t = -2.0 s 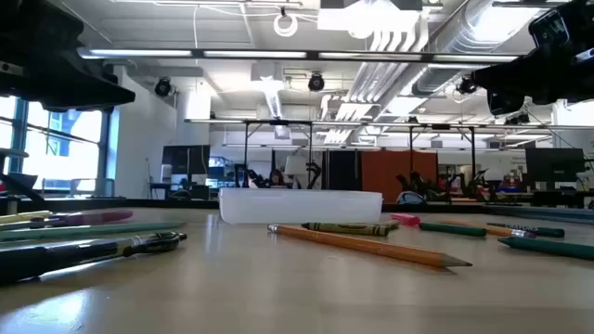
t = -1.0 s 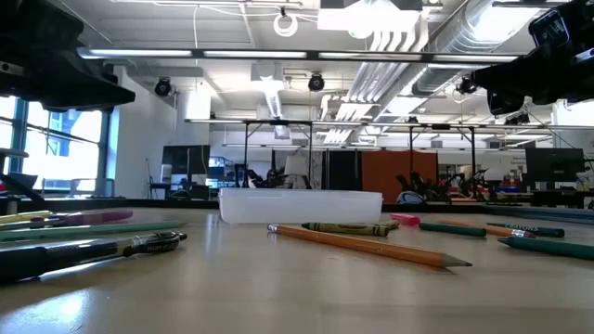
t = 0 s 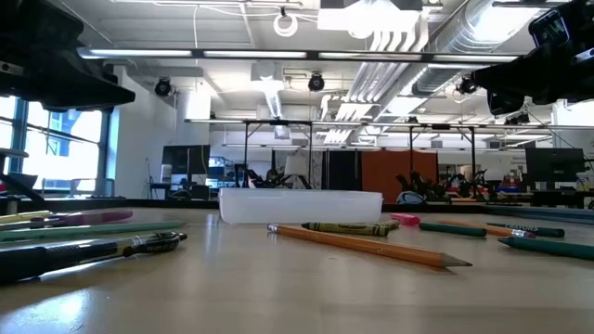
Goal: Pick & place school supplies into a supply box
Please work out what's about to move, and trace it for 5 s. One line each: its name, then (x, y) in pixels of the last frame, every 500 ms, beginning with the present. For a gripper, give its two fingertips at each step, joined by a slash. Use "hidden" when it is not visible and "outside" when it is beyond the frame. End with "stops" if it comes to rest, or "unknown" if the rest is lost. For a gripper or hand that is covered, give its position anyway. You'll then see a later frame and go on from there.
robot's left gripper: (131, 97)/(127, 96) (131, 97)/(127, 96) (131, 97)/(127, 96) (141, 102)/(138, 103) (142, 98)/(139, 98) (133, 100)/(129, 99) (143, 72)/(142, 69) (139, 71)/(138, 69) (134, 118)/(134, 117) (134, 164)/(134, 164) (120, 189)/(118, 189)
robot's right gripper: (475, 76)/(475, 76) (475, 76)/(475, 76) (475, 76)/(475, 76) (475, 76)/(475, 76) (475, 76)/(475, 76) (475, 76)/(475, 76) (478, 35)/(478, 35) (477, 11)/(477, 11) (472, 18)/(472, 18) stops

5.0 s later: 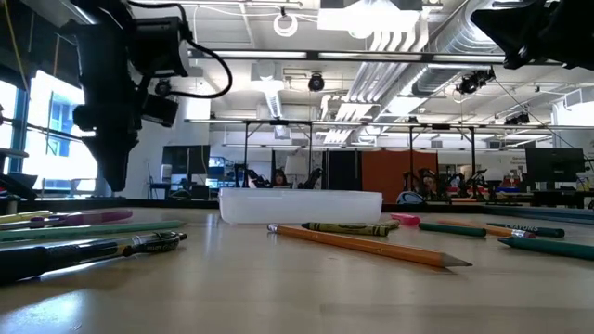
purple-handled scissors: (74, 220) (74, 220) (65, 219) (89, 202) (173, 181) (228, 186) (228, 186) (229, 186) (232, 186) (236, 175) (278, 142)
robot's left gripper: (120, 189)/(118, 189) (113, 206)/(118, 207) (105, 226)/(109, 229) (146, 198)/(147, 198) (264, 85)/(265, 84) (251, 91)/(256, 88) (267, 158)/(271, 157) (280, 156)/(285, 155) (281, 173)/(288, 175) (290, 184)/(291, 184) (322, 120)/(323, 119)
robot's right gripper: (473, 15)/(473, 15) (469, 24)/(469, 24) (466, 34)/(466, 34) (464, 43)/(464, 43) (464, 46)/(464, 46) (464, 46)/(463, 46) (462, 50)/(462, 50) stops

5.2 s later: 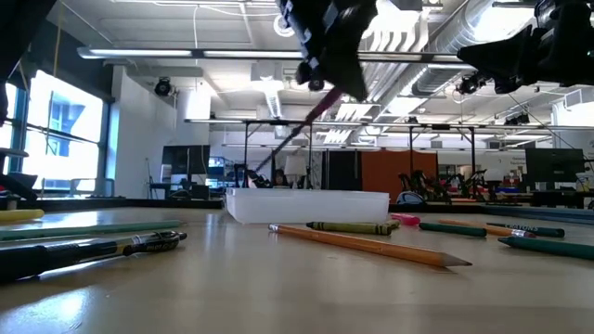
purple-handled scissors: (304, 124) (302, 171) (304, 186) (307, 200) (310, 215) stops
translucent plastic box: (307, 206) (306, 206) (301, 206) (296, 206) (291, 206) stops
robot's left gripper: (366, 94)/(368, 92) (352, 163)/(355, 163) (345, 183)/(350, 185) (318, 121)/(323, 120) (242, 33)/(247, 23) (61, 117)/(68, 119) outside/(4, 191) (20, 185)/(26, 190) outside/(4, 187) (12, 187)/(19, 191) outside/(6, 229)
robot's right gripper: (460, 53)/(460, 53) (460, 54)/(459, 54) (460, 53)/(460, 53) (460, 53)/(460, 53) (460, 50)/(460, 50) (460, 55)/(460, 55) (459, 55)/(459, 55) (460, 48)/(460, 48) (405, 70)/(405, 70) (369, 102)/(369, 102) (370, 101)/(370, 101)

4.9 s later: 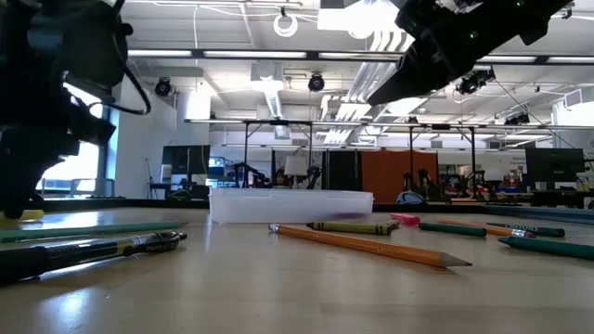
yellow marker: (18, 216) (17, 218) (128, 168) (256, 136) (286, 183) hidden hidden hidden hidden hidden hidden
robot's left gripper: (2, 207)/(10, 218) (7, 230)/(10, 233) (175, 144)/(180, 142) (297, 125)/(301, 124) (300, 190)/(304, 190) (296, 187)/(307, 190) (299, 185)/(311, 188) (303, 185)/(315, 187) stops
robot's right gripper: (370, 101)/(370, 101) (369, 99)/(369, 99) (366, 95)/(366, 95) (368, 98)/(368, 98) (368, 97)/(368, 97) (370, 96)/(370, 96) (398, 140)/(398, 140) (393, 130)/(393, 130) (406, 183)/(406, 183) (421, 197)/(421, 197) (433, 197)/(433, 197)

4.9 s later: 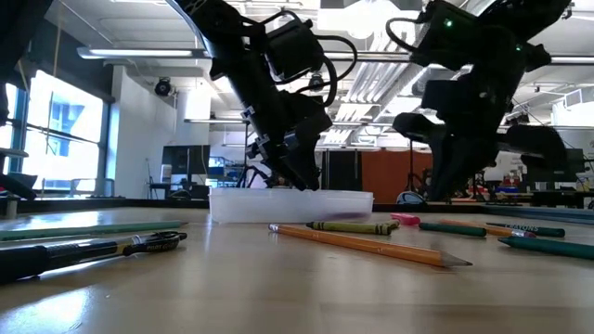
pink highlighter: (405, 219) (405, 219) (405, 219) (405, 219) (407, 217) (414, 216) (404, 181) (358, 176) (303, 181) (281, 206) (279, 218)
robot's left gripper: (305, 187)/(318, 187) (305, 187)/(318, 187) (309, 184)/(323, 184) (319, 178)/(334, 175) (324, 174)/(339, 171) (327, 172)/(342, 168) (327, 172)/(341, 169) (266, 101)/(277, 98) (215, 68)/(226, 65) (213, 69)/(224, 65) (170, 61)/(183, 60)
robot's right gripper: (435, 200)/(435, 200) (430, 193)/(429, 192) (434, 196)/(419, 188) (421, 208)/(406, 201) (413, 220)/(398, 214) (412, 234)/(408, 233) (391, 179)/(388, 178) (307, 129)/(305, 127) (262, 172)/(261, 170) (272, 185)/(270, 178) (345, 134)/(334, 126)

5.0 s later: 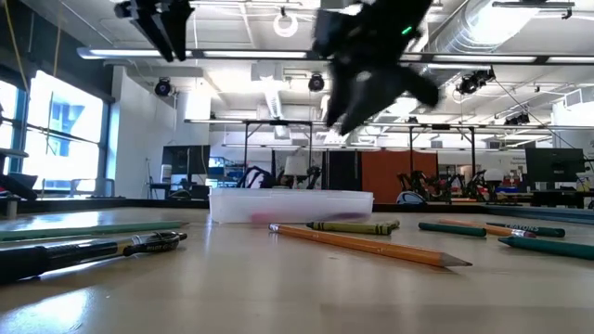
dark crayon with white lettering: (526, 229) (526, 229) (526, 229) (532, 229) (527, 227) (370, 150) (319, 179) (329, 209) hidden hidden hidden
green crayon: (452, 229) (452, 229) (452, 229) (452, 229) (452, 229) (425, 228) (400, 228) (394, 228) stops
orange pencil with eraser: (487, 229) (487, 229) (487, 229) (487, 229) (487, 229) (451, 228) (443, 228) stops
robot's left gripper: (170, 61)/(183, 60) (157, 59)/(169, 58) (150, 67)/(162, 68) (149, 68)/(161, 69) (153, 69)/(166, 67) (157, 68)/(170, 66) (156, 69)/(169, 66) (160, 68)/(174, 65) (161, 68)/(175, 64) (165, 67)/(179, 62) (168, 67)/(182, 61)
robot's right gripper: (345, 134)/(334, 126) (457, 96)/(445, 100) (522, 194)/(514, 193) (531, 243)/(523, 239) (525, 234)/(524, 234) (364, 146)/(364, 146) (320, 189)/(320, 188) (332, 185)/(329, 180) (412, 163)/(392, 162) (413, 214)/(393, 207) (408, 215)/(389, 211)

